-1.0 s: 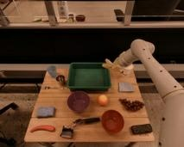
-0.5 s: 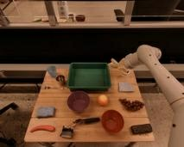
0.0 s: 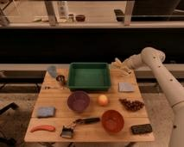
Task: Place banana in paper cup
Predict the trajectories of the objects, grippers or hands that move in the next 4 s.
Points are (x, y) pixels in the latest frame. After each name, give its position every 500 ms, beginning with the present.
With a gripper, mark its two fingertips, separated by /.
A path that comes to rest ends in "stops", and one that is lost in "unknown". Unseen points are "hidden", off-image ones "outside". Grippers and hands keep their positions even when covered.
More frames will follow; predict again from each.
pale yellow banana: (122, 67) (123, 65) (125, 64) (126, 63) (125, 62) (125, 61) (127, 61) stops
robot's right gripper: (121, 66)/(121, 65) (121, 64)/(122, 63) (125, 63)/(125, 62) (125, 62)/(126, 61) (124, 63)/(125, 61) (124, 61)/(125, 60) (126, 62)/(126, 60) (126, 63)/(127, 58) (125, 67)/(129, 54)

